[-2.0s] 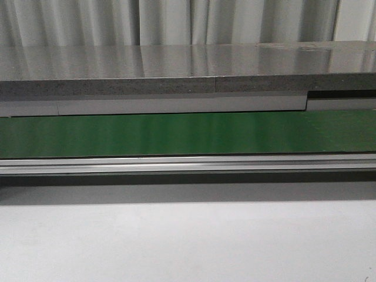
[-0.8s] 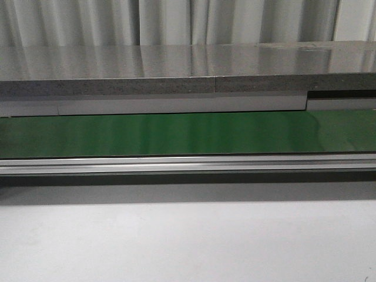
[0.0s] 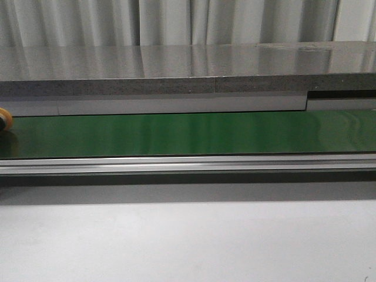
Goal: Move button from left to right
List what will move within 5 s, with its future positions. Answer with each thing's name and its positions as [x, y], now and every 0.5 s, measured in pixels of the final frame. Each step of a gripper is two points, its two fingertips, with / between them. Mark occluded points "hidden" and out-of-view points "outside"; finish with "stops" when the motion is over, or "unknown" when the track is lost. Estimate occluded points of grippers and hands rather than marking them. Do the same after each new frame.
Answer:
yellow and black push button: [4, 120] [16, 125] [37, 126] [63, 126] [89, 125] [114, 125] [139, 124] [164, 124] [189, 123] [215, 123] [242, 122]
robot's right gripper: outside outside outside outside outside outside outside outside outside outside [278, 86]/[320, 91]

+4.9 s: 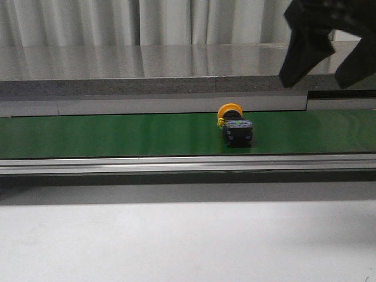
yellow and black push button: [235, 122] [263, 123] [307, 96] [354, 62] hidden hidden hidden hidden hidden hidden hidden
robot's right gripper: [295, 76]/[340, 81] [249, 105]/[286, 107] [256, 128]/[280, 127] [323, 62]/[348, 59] outside outside outside outside outside outside outside

